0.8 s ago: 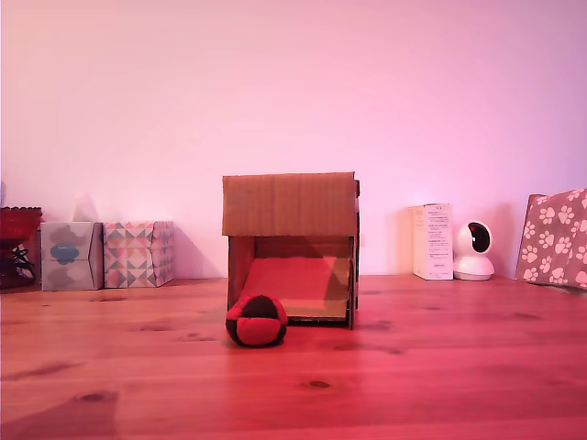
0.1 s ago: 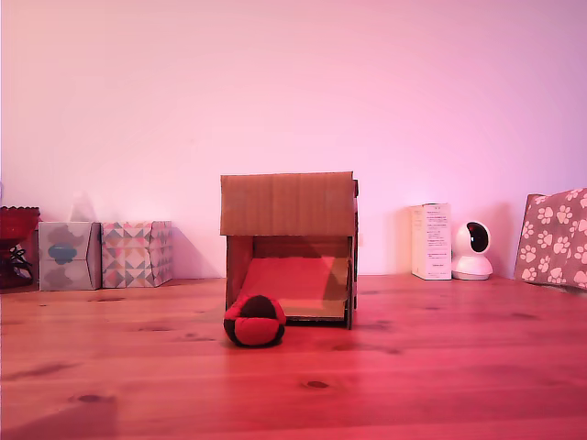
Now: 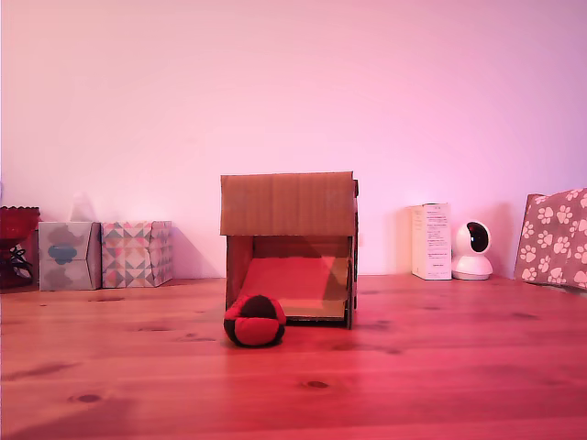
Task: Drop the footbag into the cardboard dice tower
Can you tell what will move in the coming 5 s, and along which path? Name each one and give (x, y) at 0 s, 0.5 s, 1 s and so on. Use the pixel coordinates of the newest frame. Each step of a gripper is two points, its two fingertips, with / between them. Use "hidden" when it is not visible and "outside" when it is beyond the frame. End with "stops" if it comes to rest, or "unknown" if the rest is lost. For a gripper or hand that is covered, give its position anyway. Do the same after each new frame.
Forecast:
red and black footbag: (255, 321) (255, 321) (255, 321) (255, 321) (255, 321) (255, 321) (254, 321) (239, 294) (225, 199) (239, 116) (278, 123)
gripper: outside outside (95, 179)/(95, 179) (151, 211)/(151, 211) (194, 230)/(241, 212) (231, 279)/(283, 275) (242, 327)/(294, 329) (248, 327)/(260, 328) (222, 200)/(232, 197) (239, 99)/(249, 95) (292, 100)/(301, 97)

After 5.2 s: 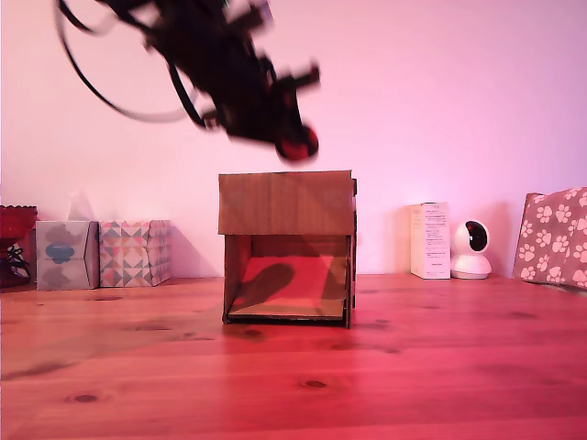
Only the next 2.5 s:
red and black footbag: (297, 142) (293, 171) (271, 316) stops
gripper: (300, 145)/(308, 143) (290, 168)/(314, 162) (283, 143)/(306, 135) (310, 117)/(310, 117) (260, 121)/(261, 121) (212, 209)/(212, 209)

